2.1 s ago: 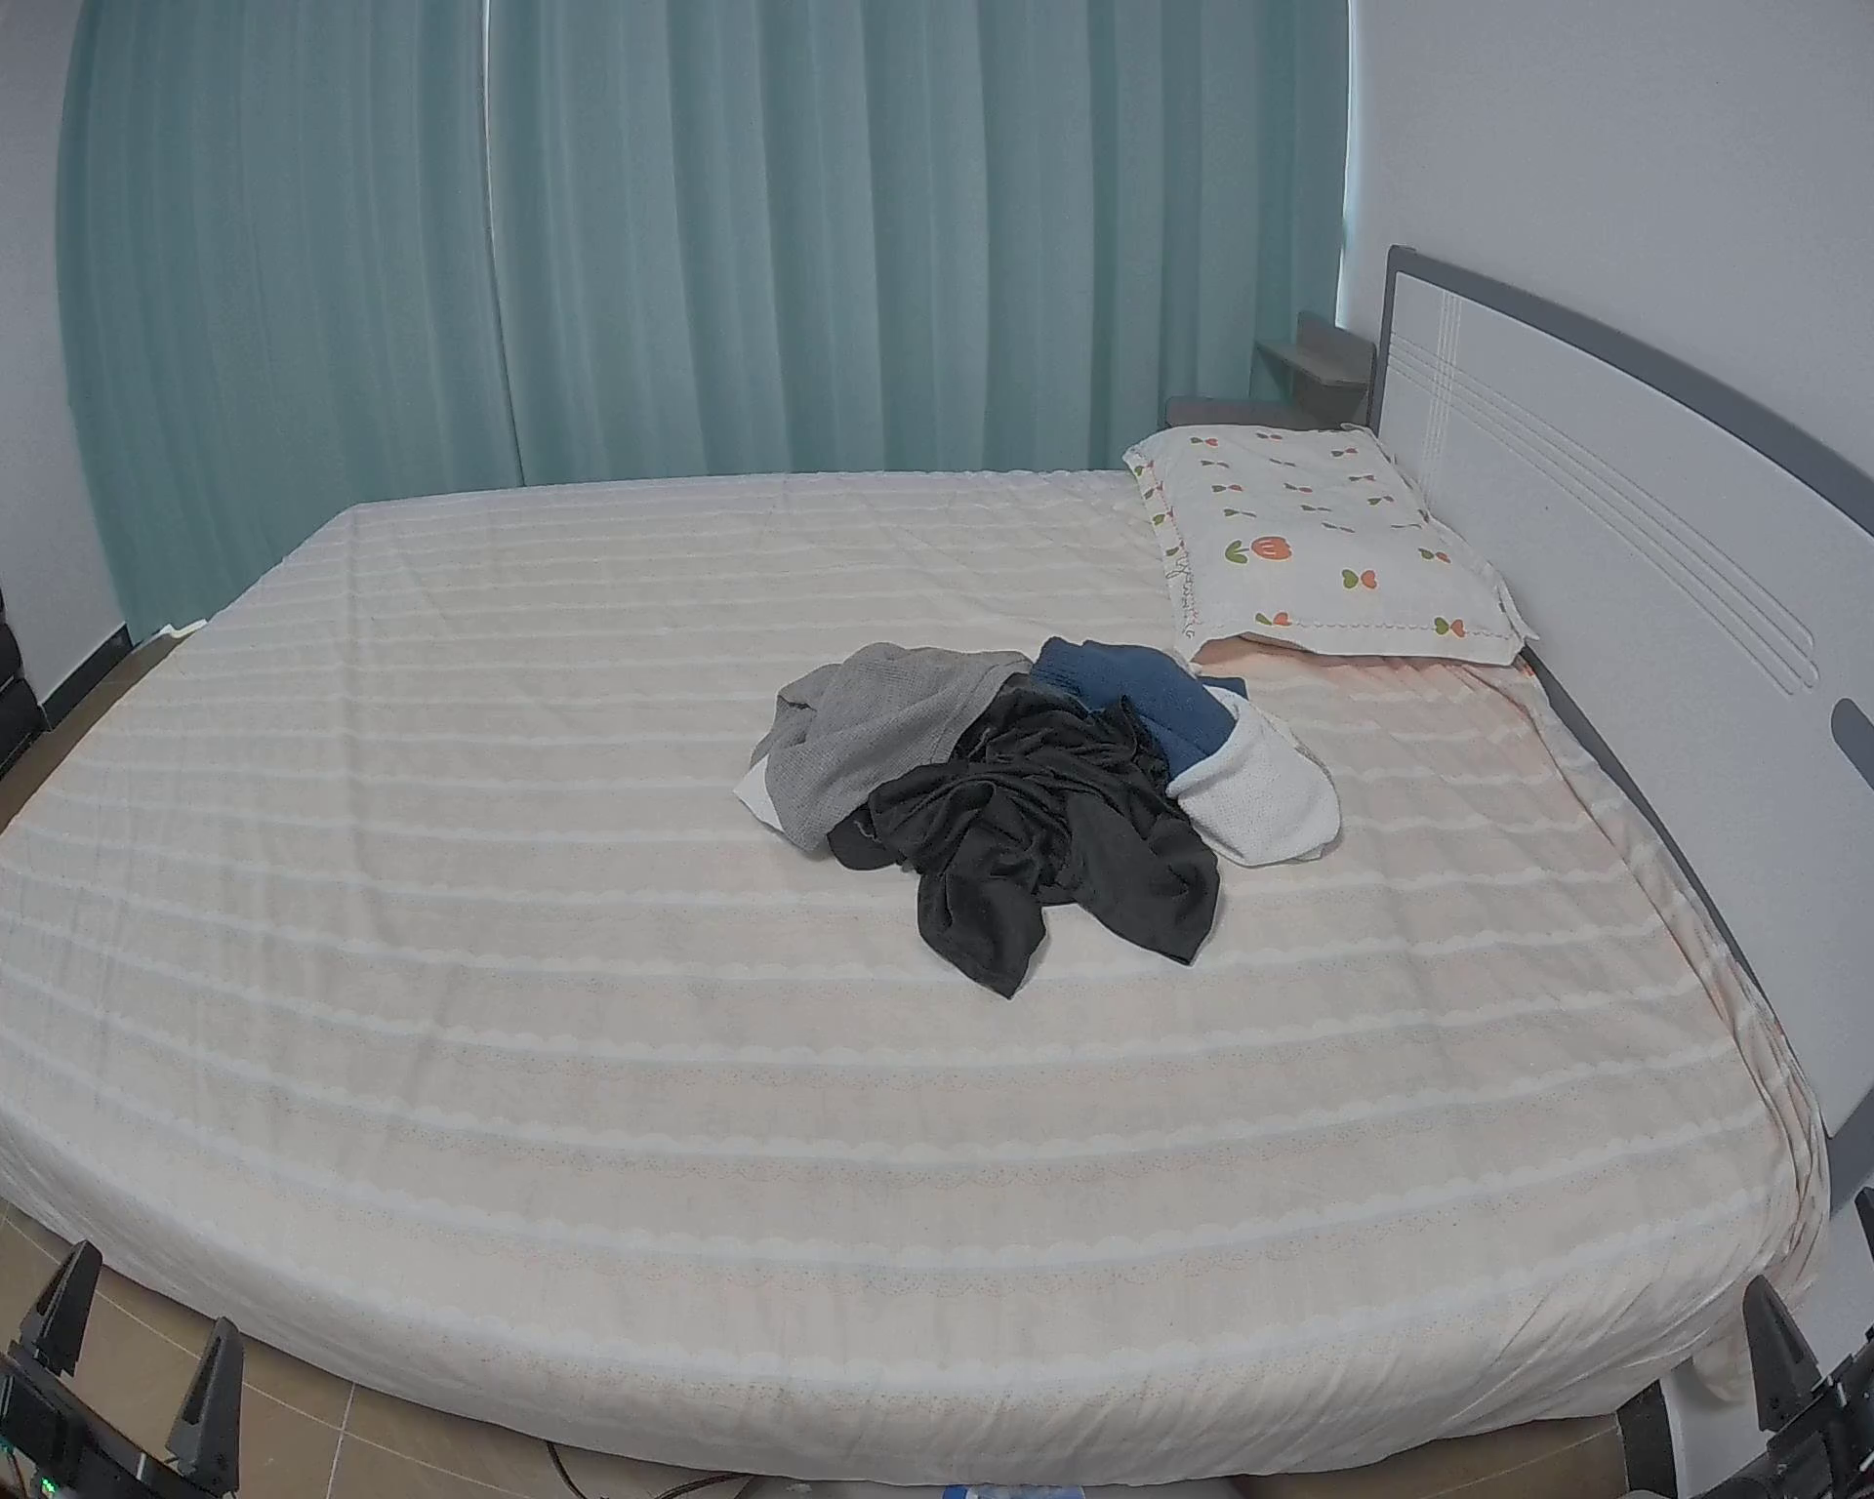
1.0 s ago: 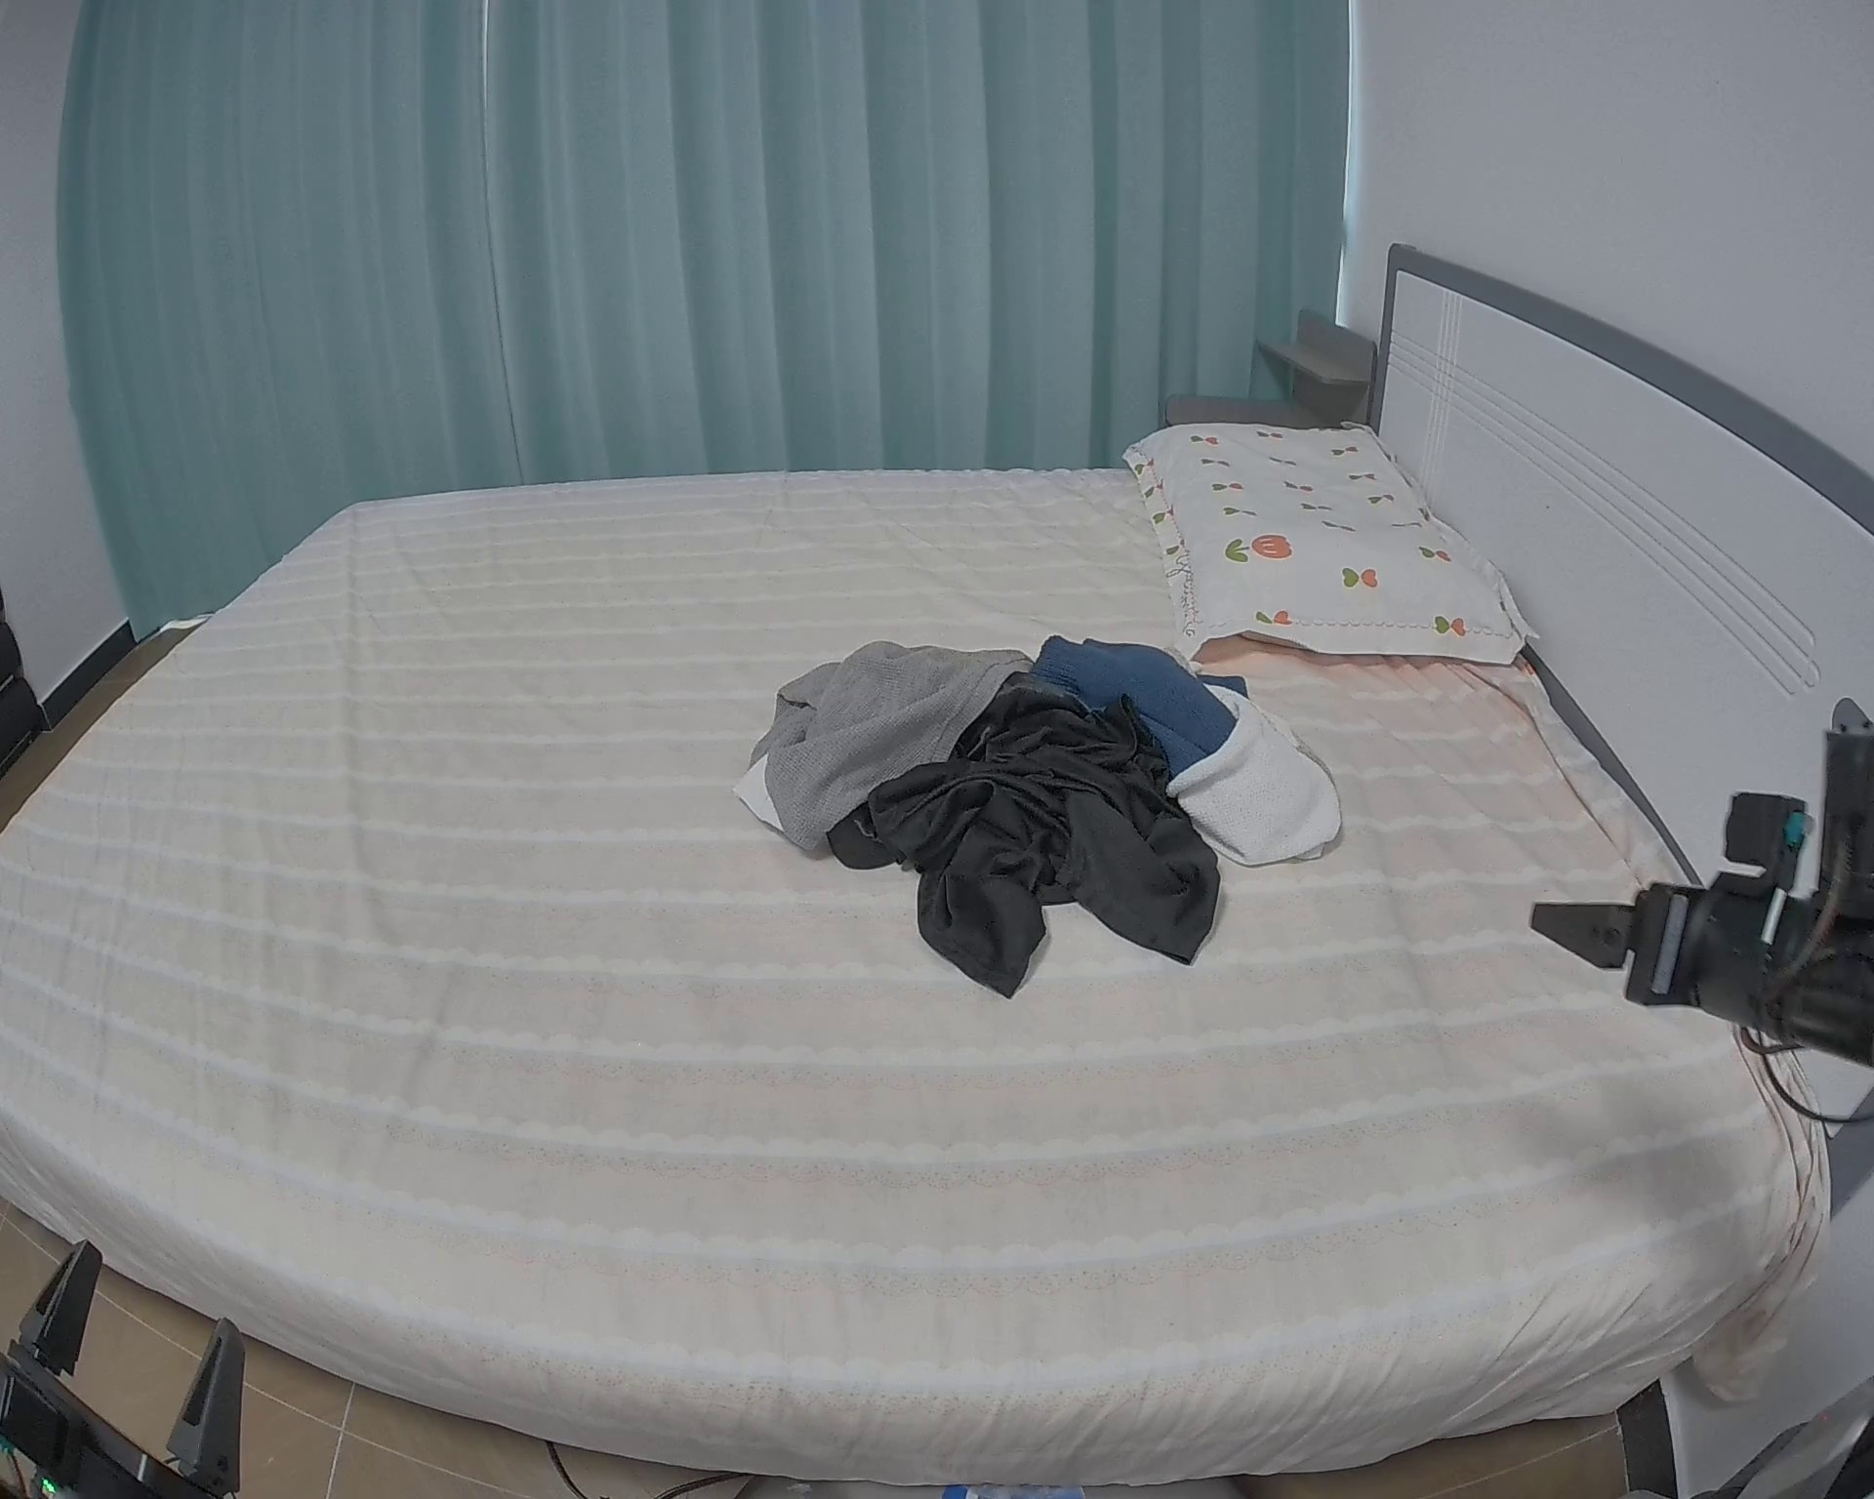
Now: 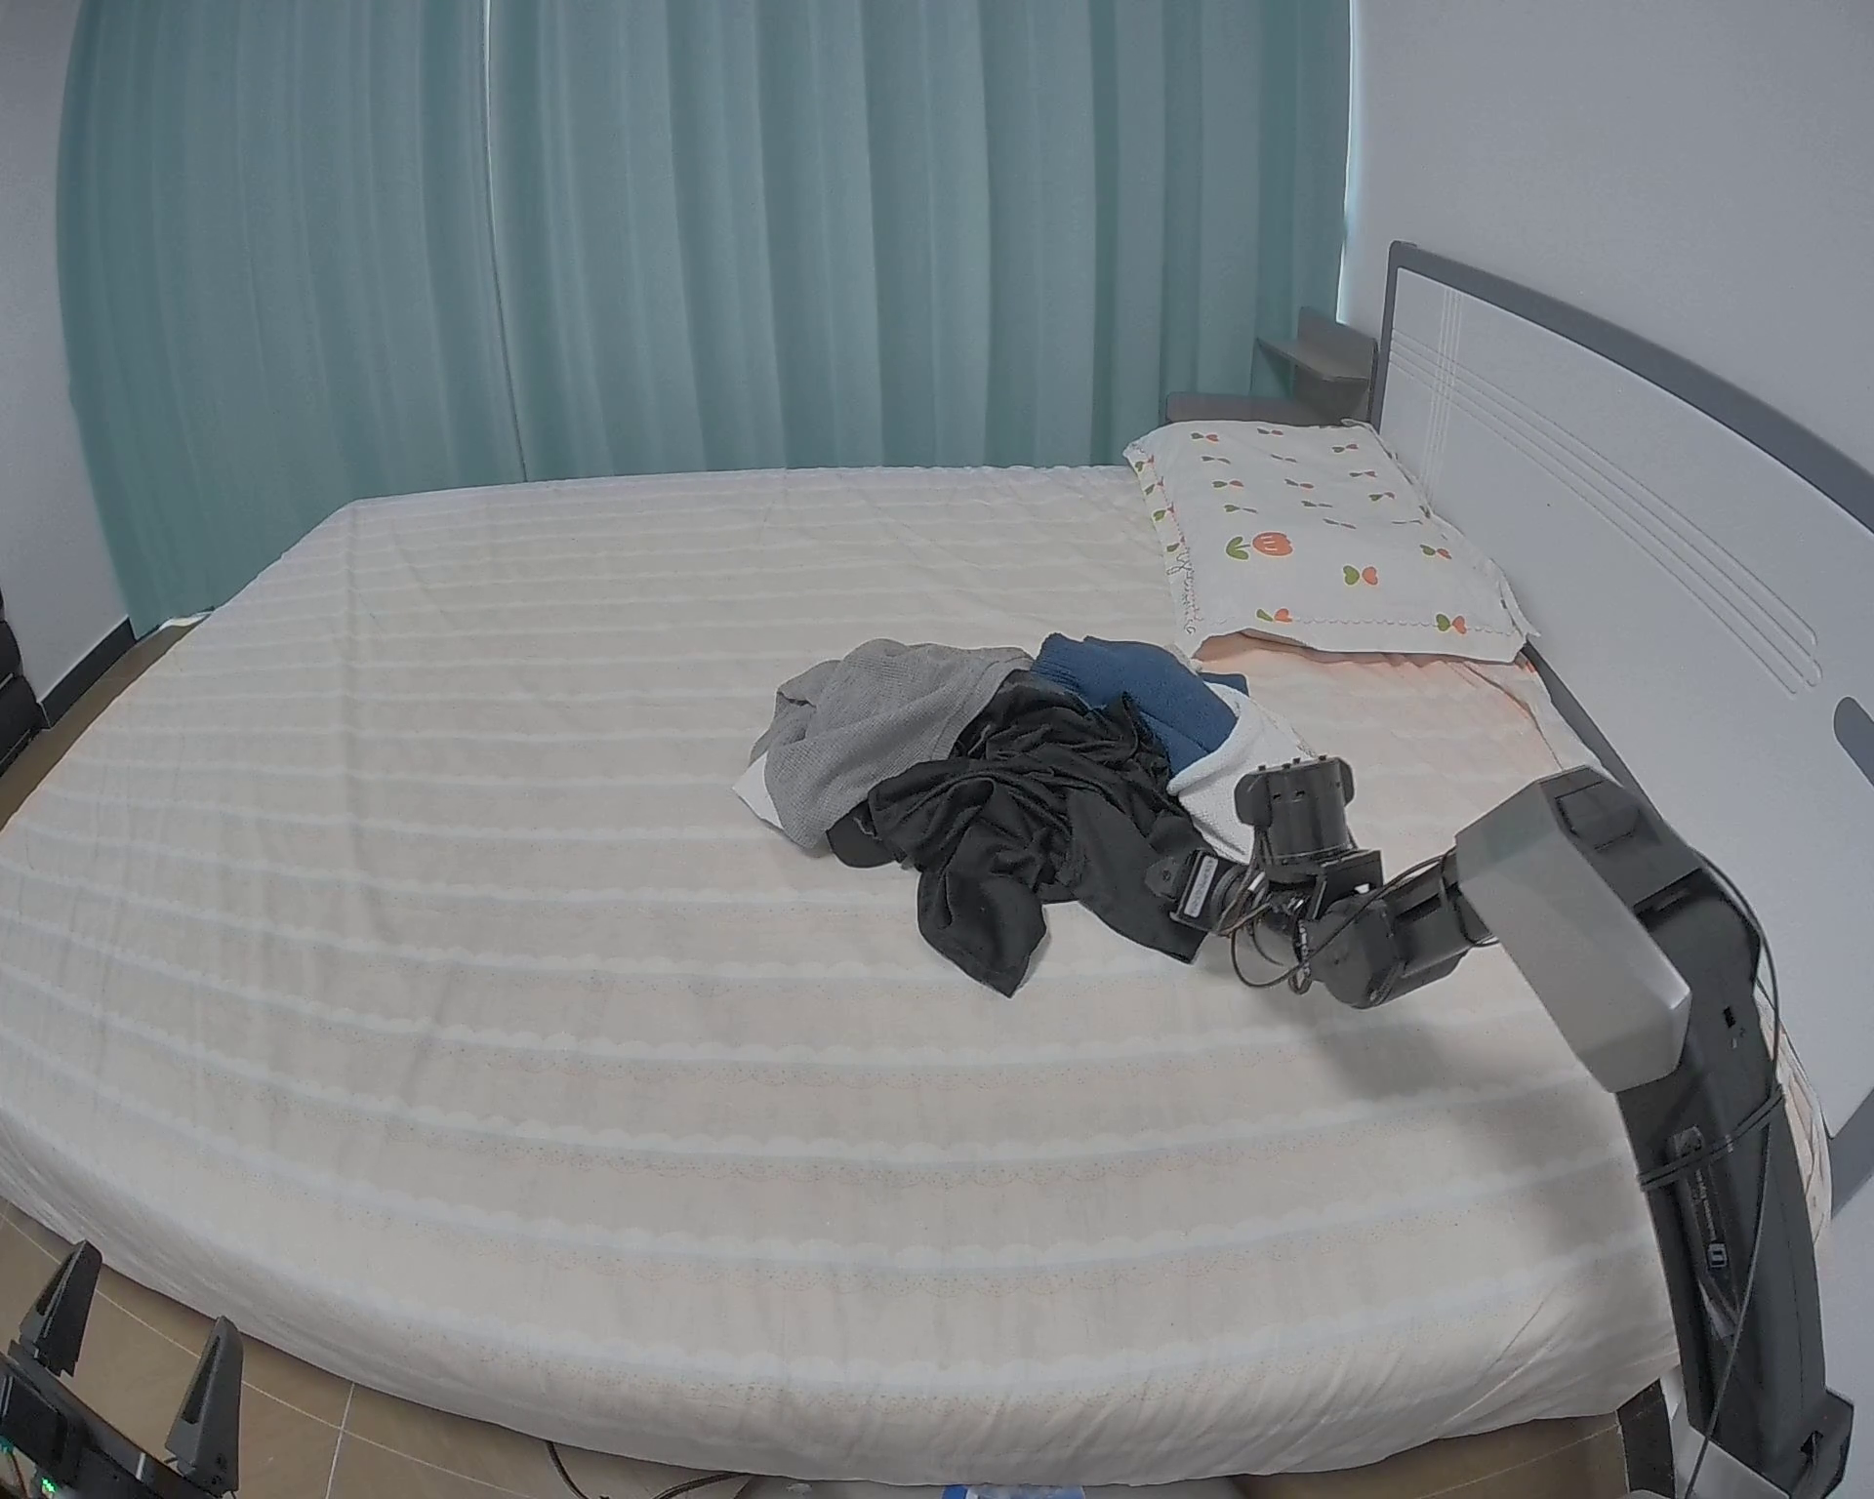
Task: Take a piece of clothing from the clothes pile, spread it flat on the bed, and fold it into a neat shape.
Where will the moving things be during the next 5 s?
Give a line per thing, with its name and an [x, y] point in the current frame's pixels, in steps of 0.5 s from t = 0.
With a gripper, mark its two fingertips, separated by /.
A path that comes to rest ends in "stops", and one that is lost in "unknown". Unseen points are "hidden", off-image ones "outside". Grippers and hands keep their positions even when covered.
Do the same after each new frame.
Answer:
black T-shirt: [1045, 837] [1045, 837] [1045, 837] [1051, 844] [1073, 854] [1119, 863] [1156, 881] [1151, 877] [1152, 858] [1153, 840] [1158, 826]
robot's left gripper: [97, 1249]/[228, 1324] [96, 1249]/[229, 1324] [97, 1249]/[229, 1325] [95, 1247]/[231, 1327] [59, 1211]/[190, 1298] [67, 1042]/[196, 1130] [398, 1030]/[550, 1109] [722, 1124]/[890, 1174] [838, 1118]/[1002, 1156] [837, 1099]/[993, 1130] [869, 1084]/[1016, 1112]
robot's right gripper: [1155, 869]/[1256, 909] [1128, 869]/[1226, 912] [1167, 898]/[1173, 901] [1199, 925]/[1205, 928] [1265, 827]/[1271, 832] [1303, 693]/[1308, 699] [1287, 675]/[1292, 681] [1295, 590]/[1300, 597] [1256, 511]/[1261, 519] [1261, 462]/[1266, 471] [1255, 450]/[1259, 459]

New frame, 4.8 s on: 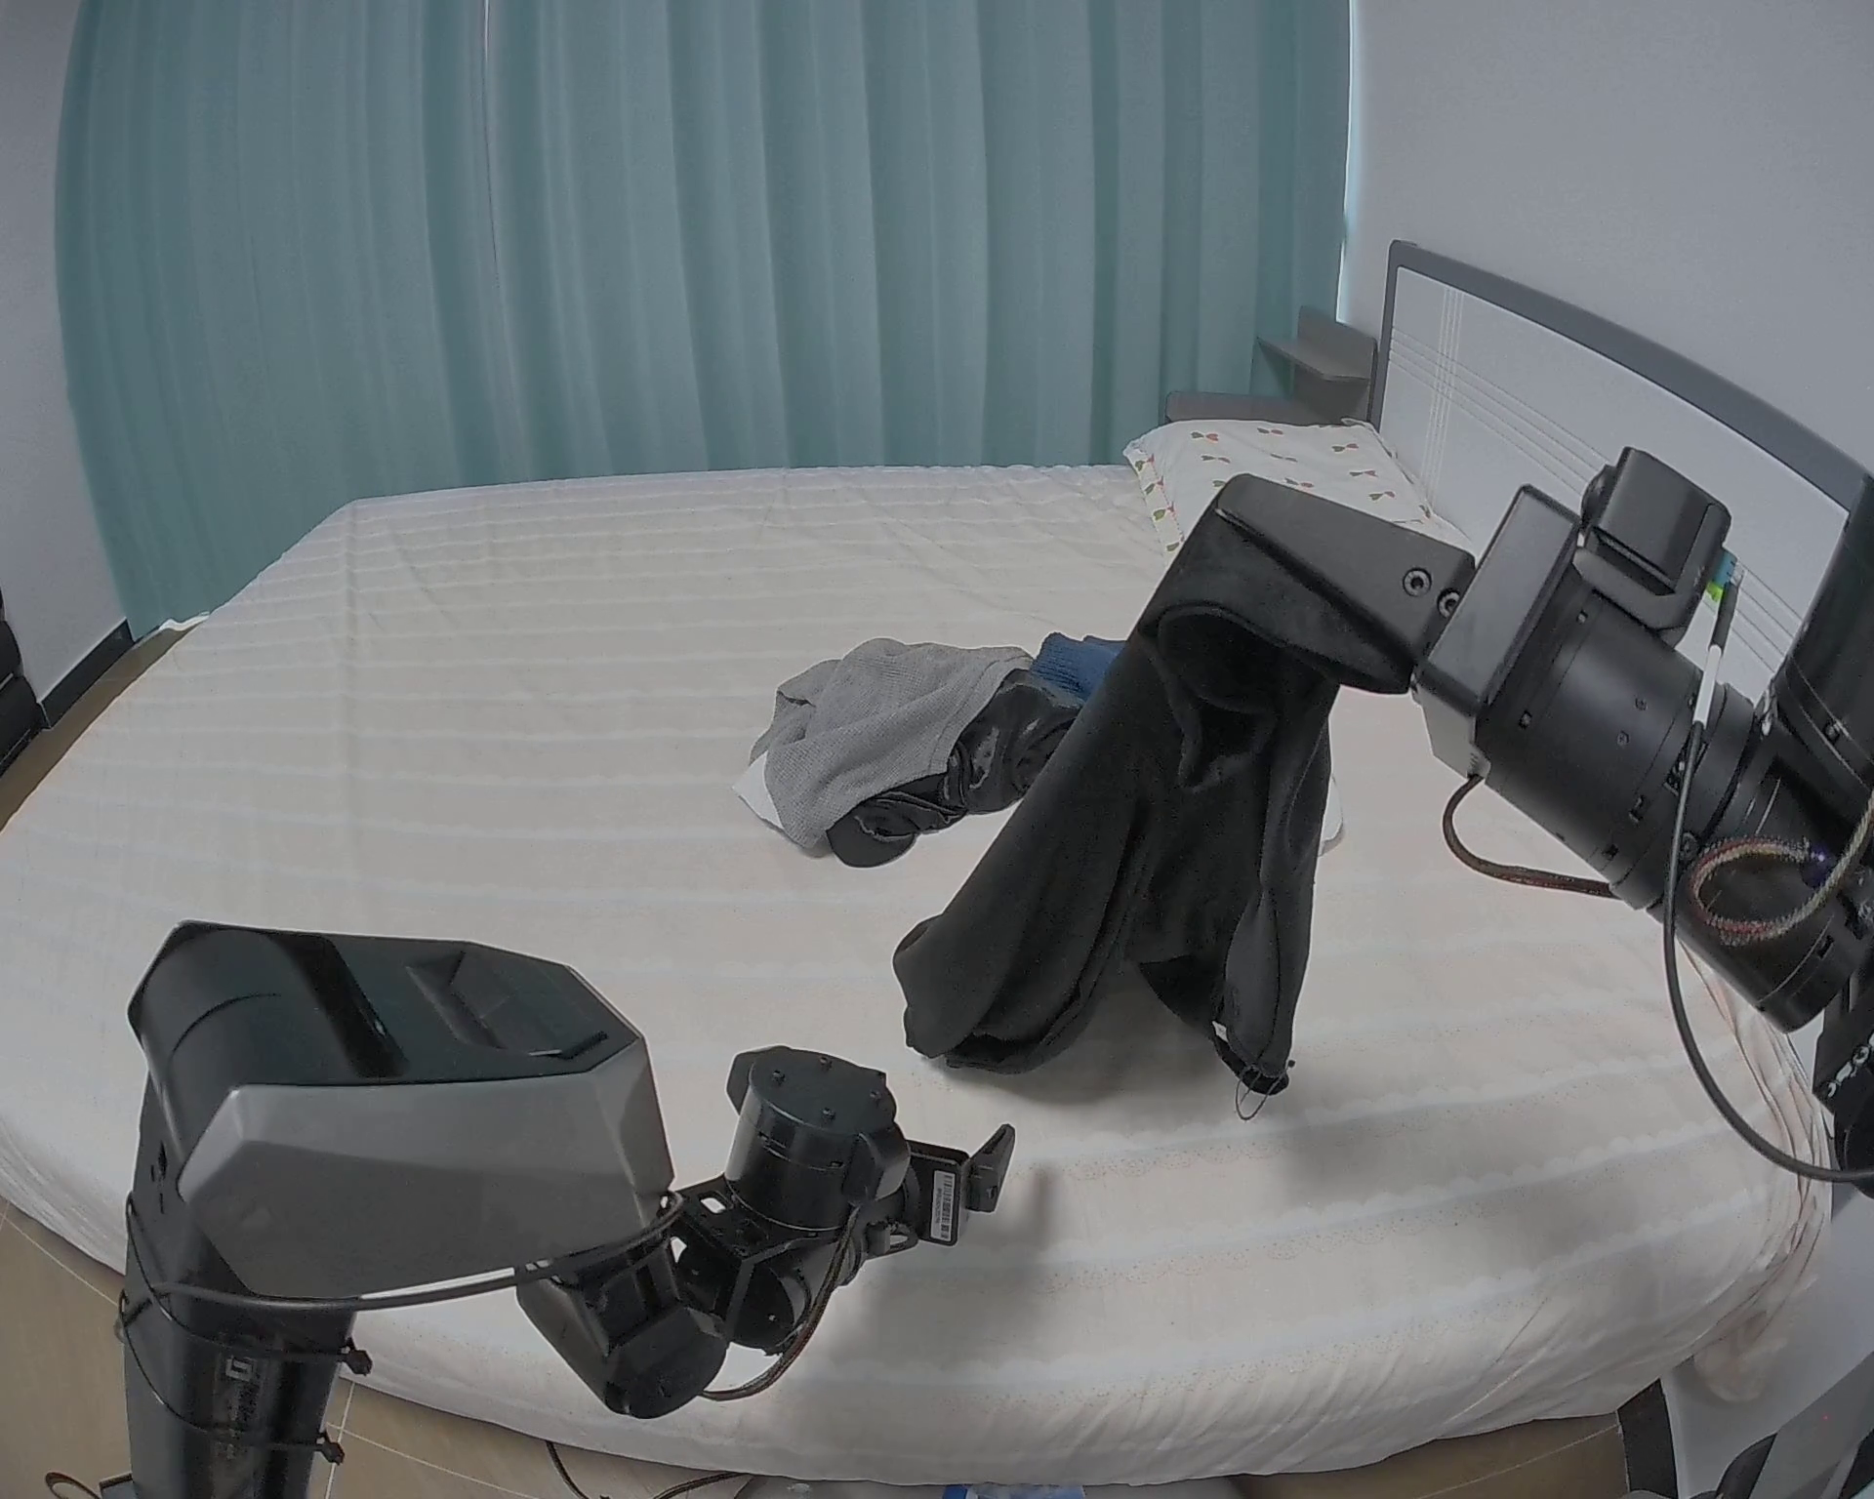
black T-shirt: [1154, 828] [1163, 822] [1170, 831] [1157, 947] [1097, 967] [1072, 996] [1057, 1034] [1046, 1057] [1041, 1057] [1043, 1053] [1056, 1053]
robot's left gripper: [849, 1100]/[999, 1129] [888, 1042]/[1030, 1069] [949, 1054]/[958, 1055] [896, 984]/[907, 983] [770, 832]/[782, 827] [763, 984]/[773, 979] [761, 1006]/[771, 1001] [768, 1020]/[778, 1015] [769, 1018]/[779, 1013] [760, 1007]/[770, 1002] [749, 986]/[758, 981]
robot's right gripper: [1255, 464]/[1260, 473] [1267, 422]/[1272, 432] [1295, 441]/[1300, 450] [1305, 627]/[1310, 633] [1373, 636]/[1378, 641] [1343, 789]/[1347, 794] [1329, 841]/[1333, 845] [1319, 850]/[1324, 854] [1315, 858]/[1320, 862] [1316, 851]/[1321, 855] [1333, 829]/[1338, 834]

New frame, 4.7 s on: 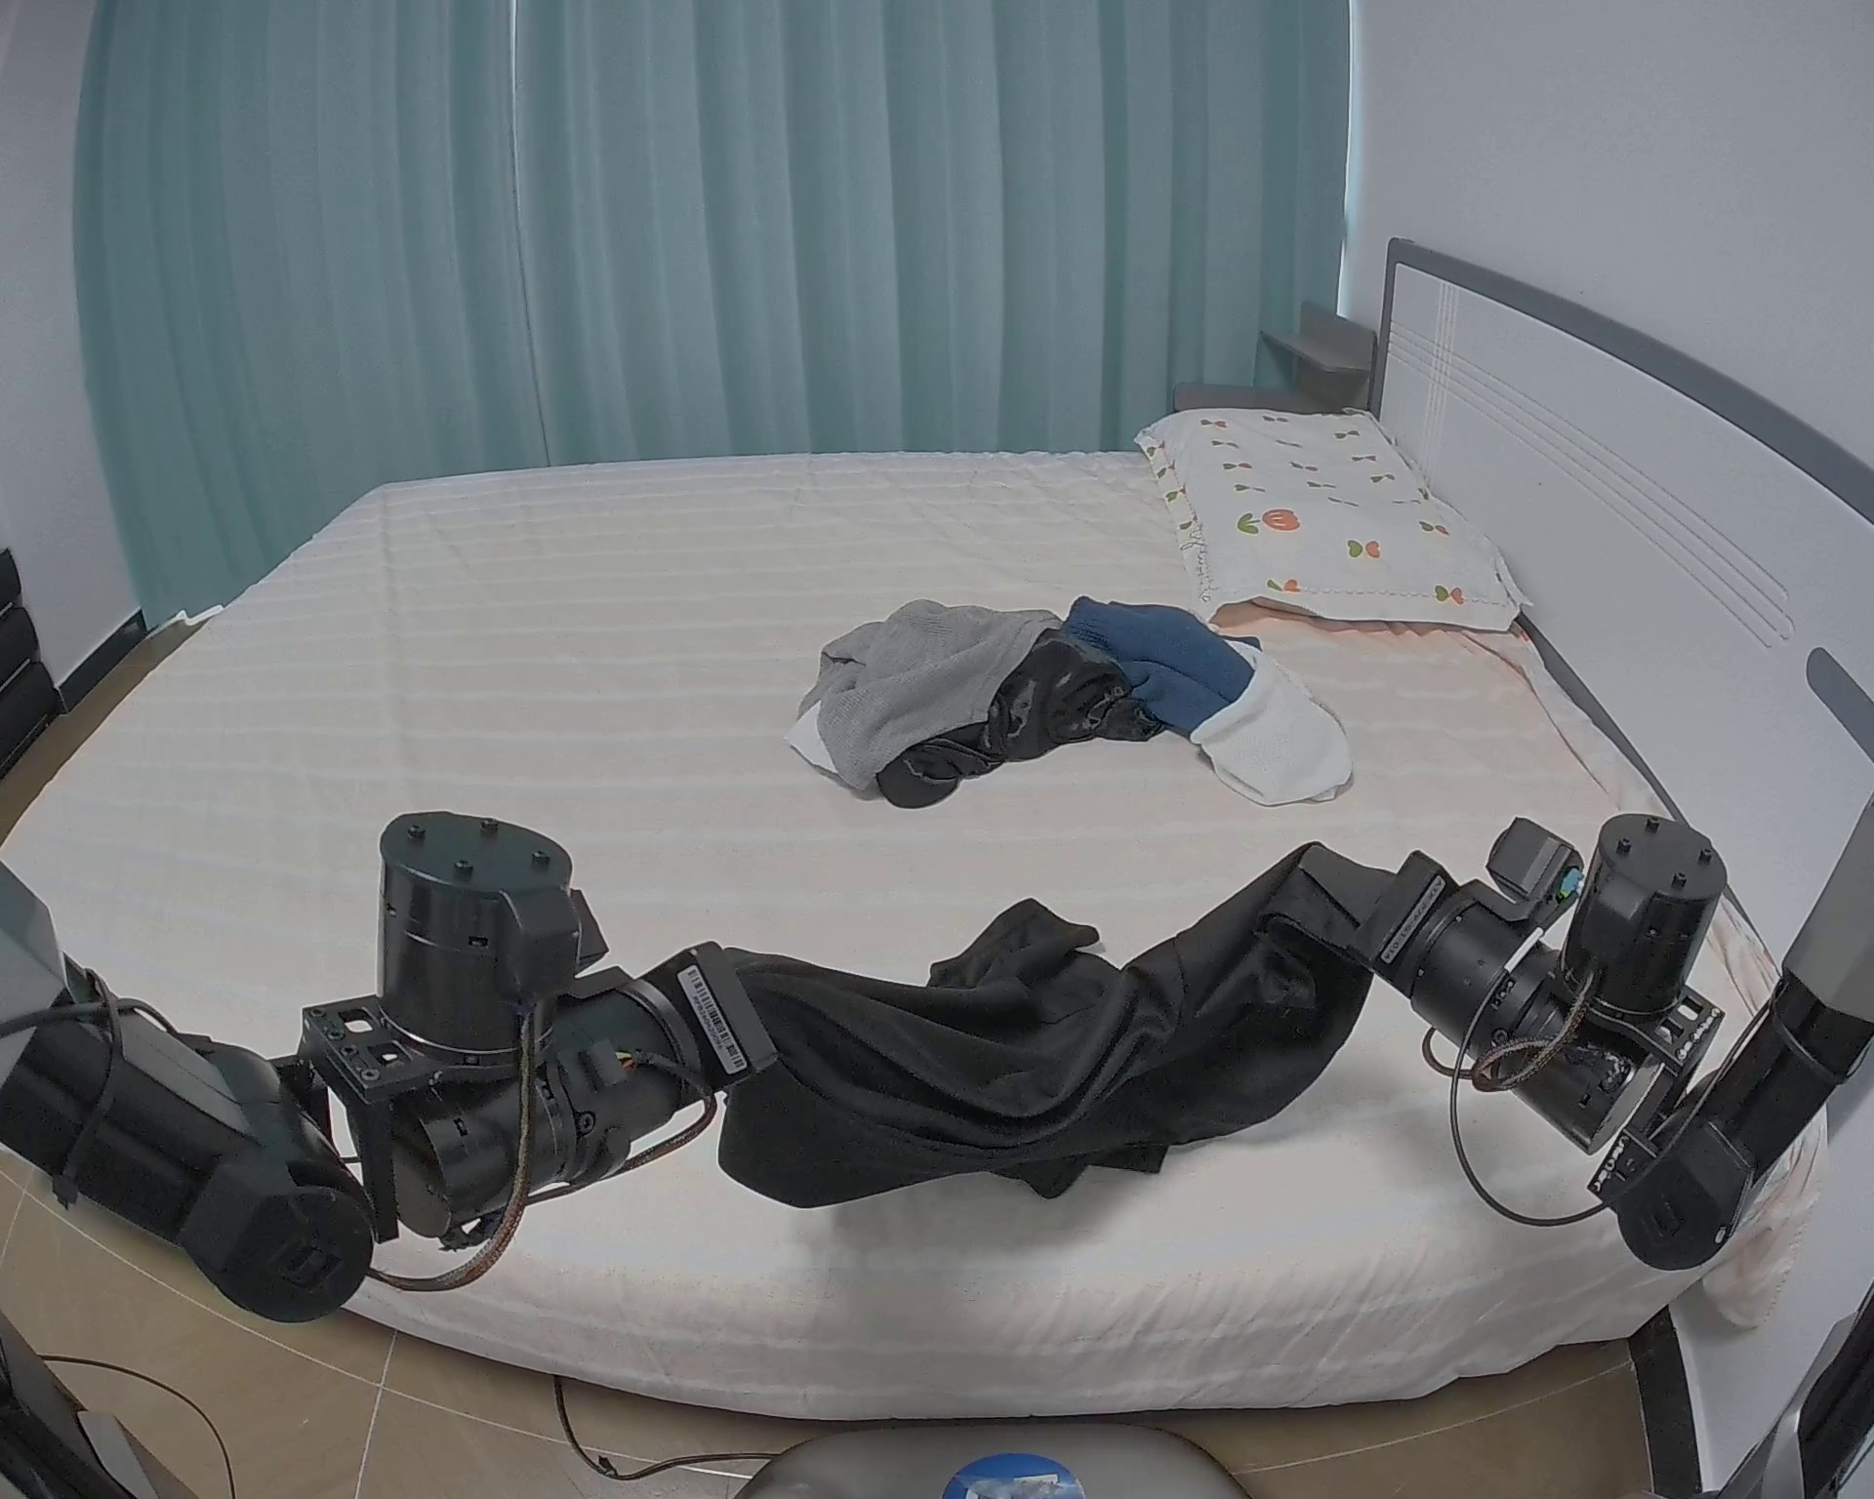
black T-shirt: [1045, 1051] [1064, 1055] [1073, 1059] [1072, 1063] [1072, 1064] [1074, 1066] [1098, 1028] [1148, 933] [1195, 860] [1234, 870] [1266, 878]
robot's left gripper: [757, 1000]/[767, 995] [744, 980]/[754, 974] [737, 974]/[746, 968] [733, 977]/[742, 972] [731, 975]/[740, 969] [734, 980]/[744, 975] [753, 1012]/[763, 1008] [735, 979]/[747, 975] [715, 1032]/[728, 1028] [687, 1044]/[700, 1041] [769, 984]/[782, 978]
robot's right gripper: [1320, 843]/[1325, 847] [1344, 816]/[1349, 820] [1344, 802]/[1349, 806] [1346, 793]/[1351, 798] [1353, 771]/[1359, 776] [1353, 776]/[1358, 781] [1362, 762]/[1367, 766] [1465, 654]/[1470, 660] [1604, 389]/[1608, 398] [1767, 246]/[1769, 257] [1593, 215]/[1598, 224]

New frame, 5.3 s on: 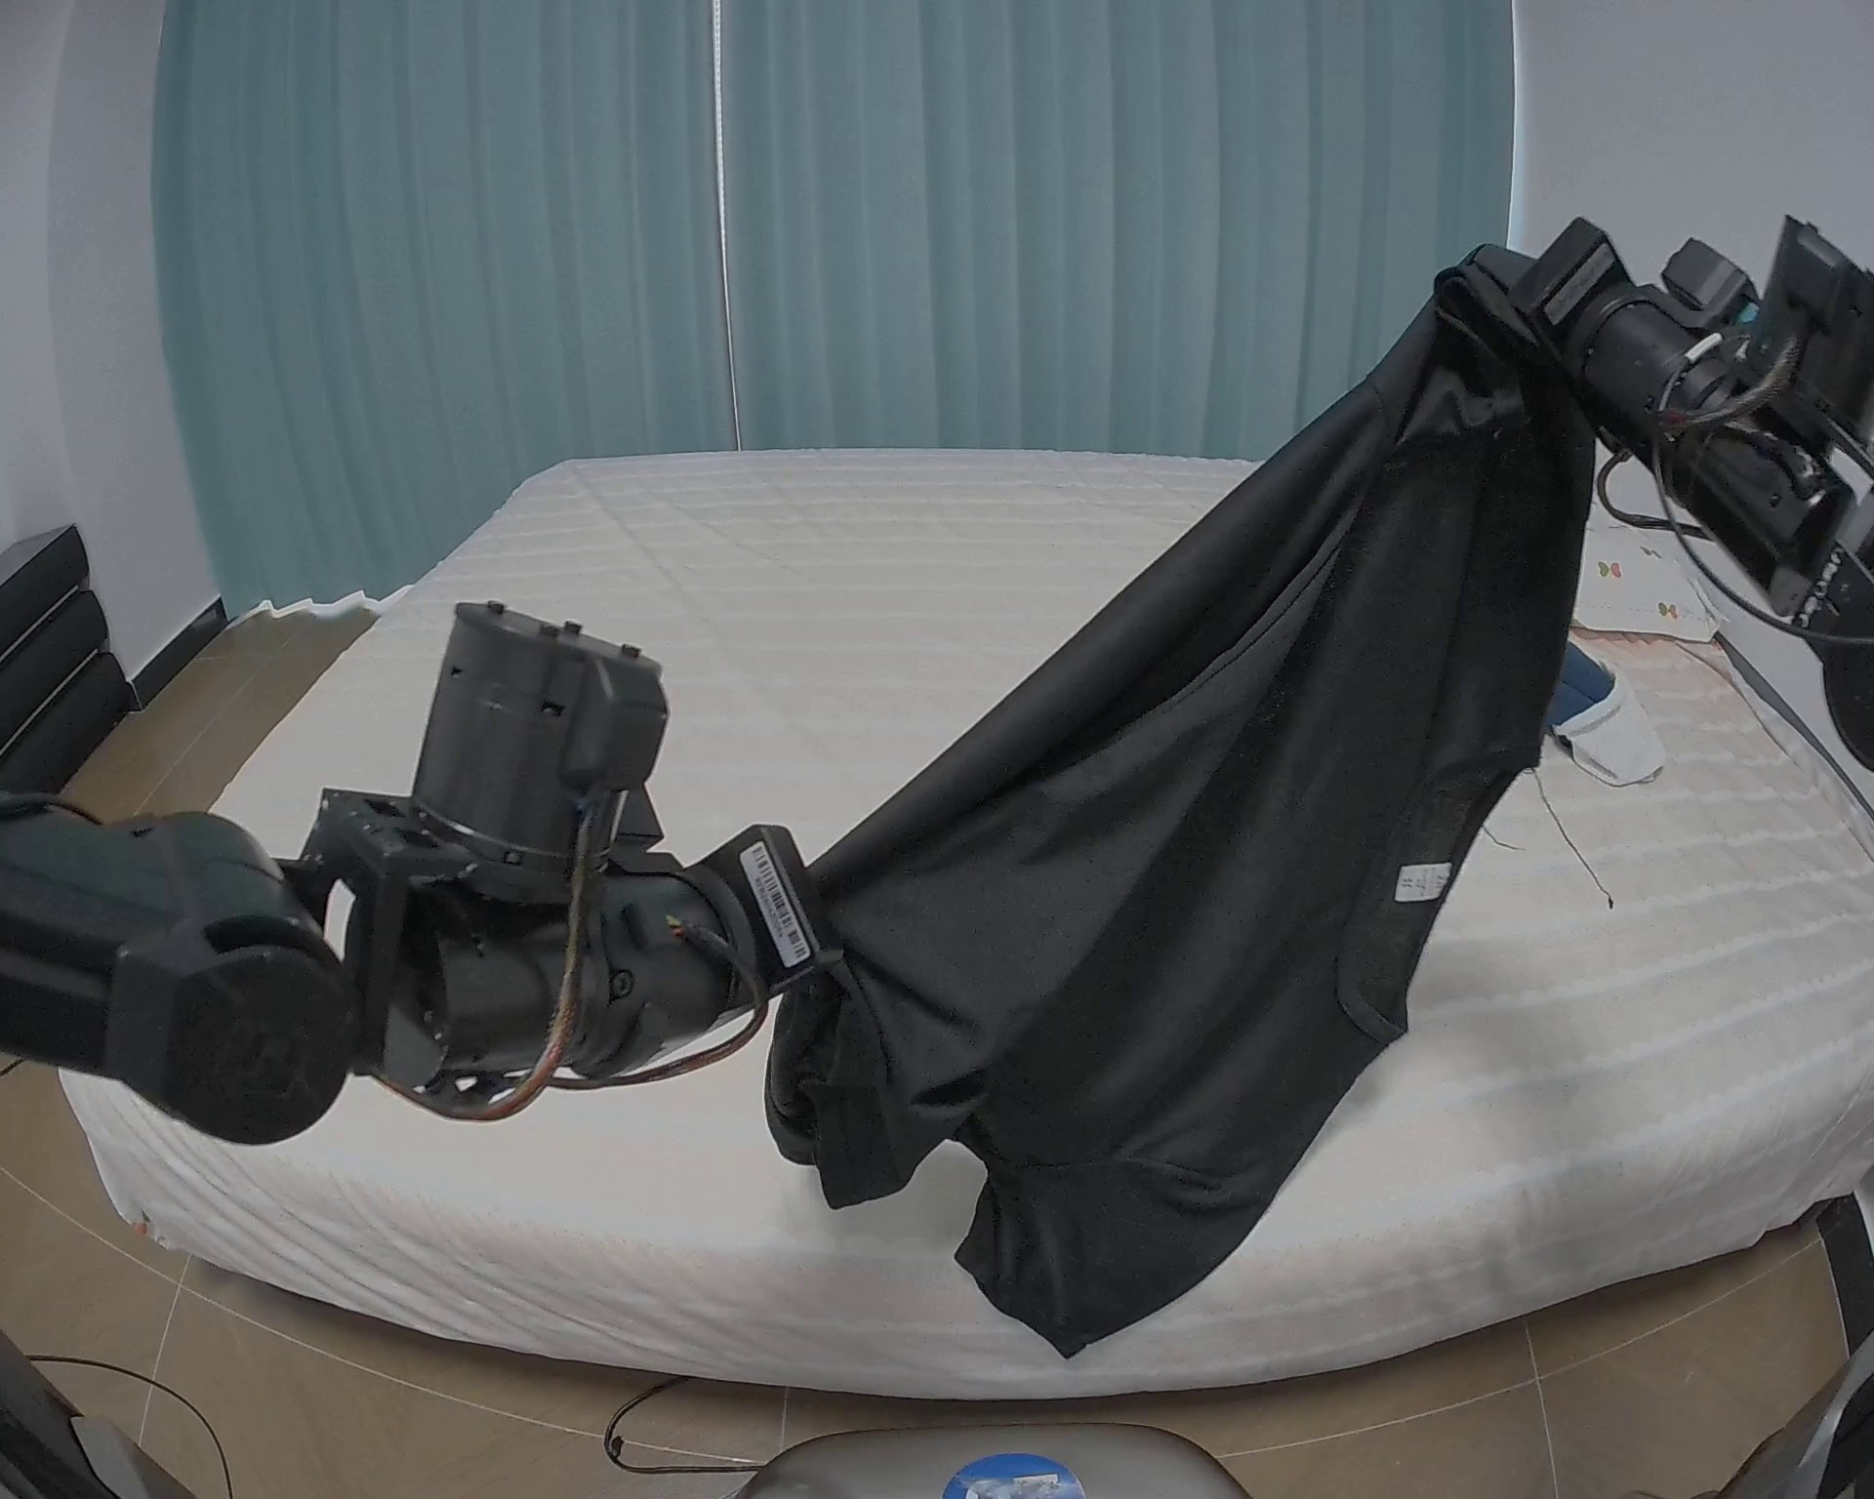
black T-shirt: [1206, 861] [1160, 922] [1095, 1028] [1066, 1092] [1063, 1104] [1063, 1107] [1063, 1107] [1063, 1107] [1061, 1106] [1038, 1087] [1002, 1056]
robot's left gripper: [821, 939]/[833, 932] [834, 939]/[845, 932] [839, 978]/[848, 972] [812, 967]/[826, 954] [678, 998]/[775, 905] [667, 1030]/[772, 934] [737, 1096]/[860, 1018] [786, 1137]/[910, 1077] [821, 1087]/[829, 1083] [689, 846]/[695, 841] [624, 742]/[628, 736]
robot's right gripper: [1483, 256]/[1489, 264] [1376, 368]/[1382, 375] [1280, 524]/[1287, 529] [1220, 688]/[1232, 695] [1235, 751]/[1329, 807] [1276, 776]/[1364, 844] [1301, 909]/[1370, 998] [1304, 948]/[1367, 1043] [1300, 947]/[1364, 1043] [1292, 970]/[1359, 1062] [1285, 999]/[1354, 1088]

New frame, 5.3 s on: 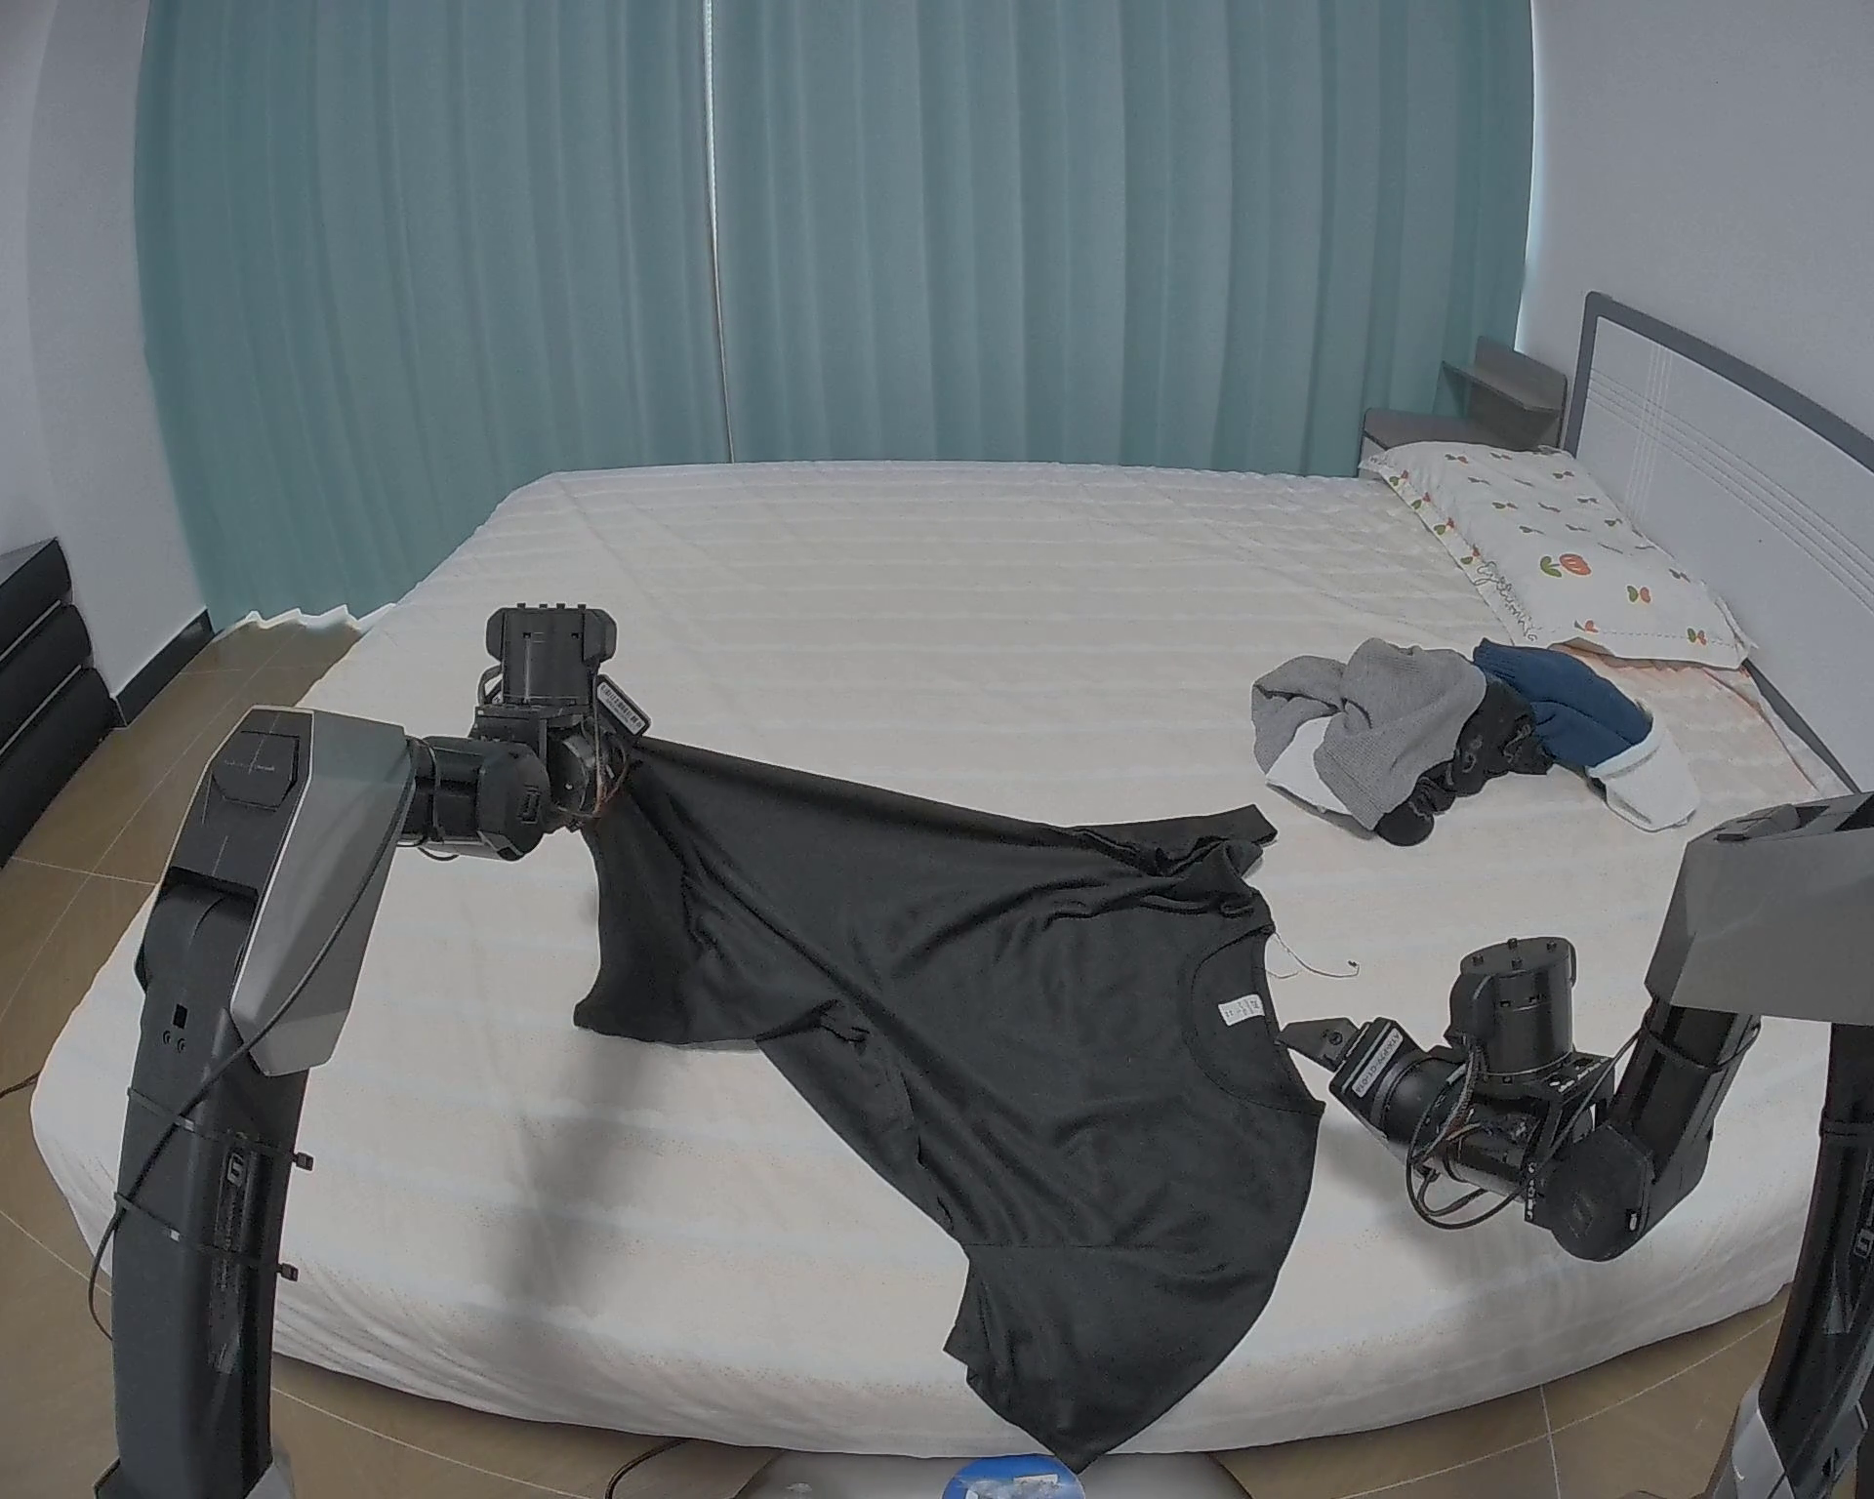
robot's left gripper: [591, 750]/[596, 745] [546, 845]/[626, 764] [526, 916]/[606, 827] [534, 1046]/[621, 961] [573, 1030]/[658, 946] [601, 1019]/[606, 1014] [536, 1124]/[542, 1120] [475, 1218]/[481, 1215] [470, 1216]/[476, 1213] [490, 1218]/[496, 1215] [489, 1230]/[495, 1227]
robot's right gripper: [1292, 1025]/[1371, 1103] [1288, 1072]/[1338, 1116] [1342, 1068]/[1346, 1072] [1383, 1023]/[1386, 1028] [1380, 1025]/[1384, 1030] [1376, 1031]/[1379, 1035] [1388, 1008]/[1392, 1013] [1399, 963]/[1408, 971] [1340, 1048]/[1423, 1098] [1252, 1239]/[1345, 1251] [1233, 1240]/[1321, 1257]

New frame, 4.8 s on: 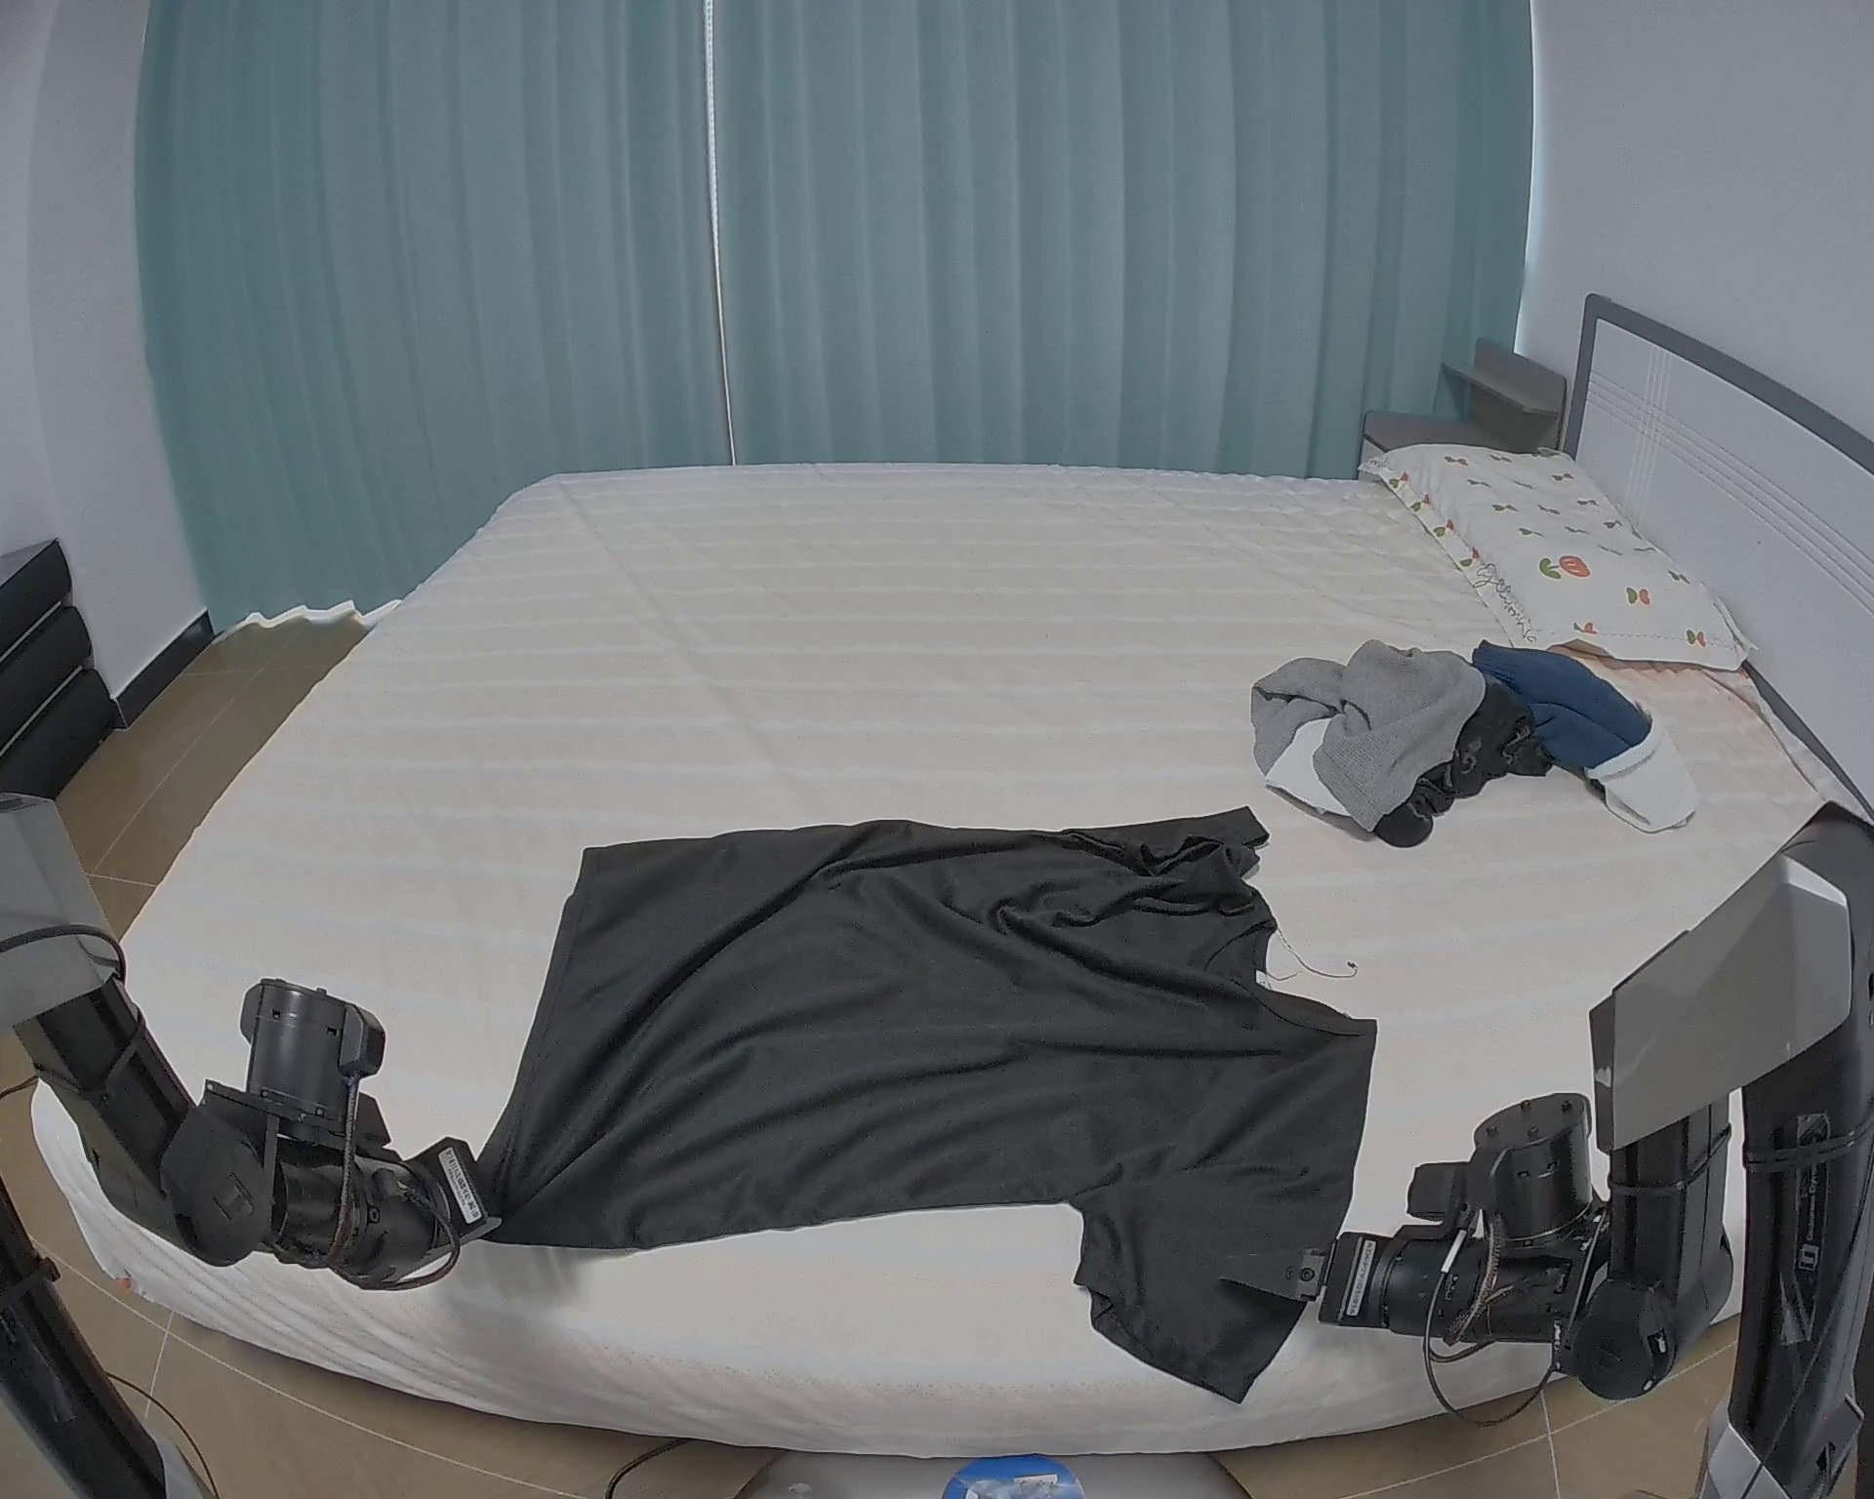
black T-shirt: [960, 1057] [960, 1057] [963, 1074] [958, 1100] [949, 1121] [946, 1124] [958, 1126] [990, 1130] [992, 1163] stops
robot's left gripper: [490, 1229]/[496, 1226] [488, 1238]/[494, 1235] [468, 1248]/[474, 1245] [438, 1312]/[446, 1311] [423, 1292]/[472, 1285] [384, 1229]/[495, 1188] [376, 1165]/[476, 1106] [378, 1164]/[478, 1103] [397, 1129]/[485, 1053] [453, 988]/[537, 905] [562, 914]/[638, 832]
robot's right gripper: [1229, 1252]/[1323, 1268] [1302, 1248]/[1308, 1249] [1381, 1262]/[1386, 1261] [1389, 1307]/[1395, 1306] [1364, 1263]/[1408, 1254] [1393, 1161]/[1500, 1155] [1421, 1107]/[1525, 1107] [1407, 1116]/[1512, 1113] [1387, 1130]/[1493, 1129] [1361, 1143]/[1467, 1140] [1352, 1137]/[1459, 1135]

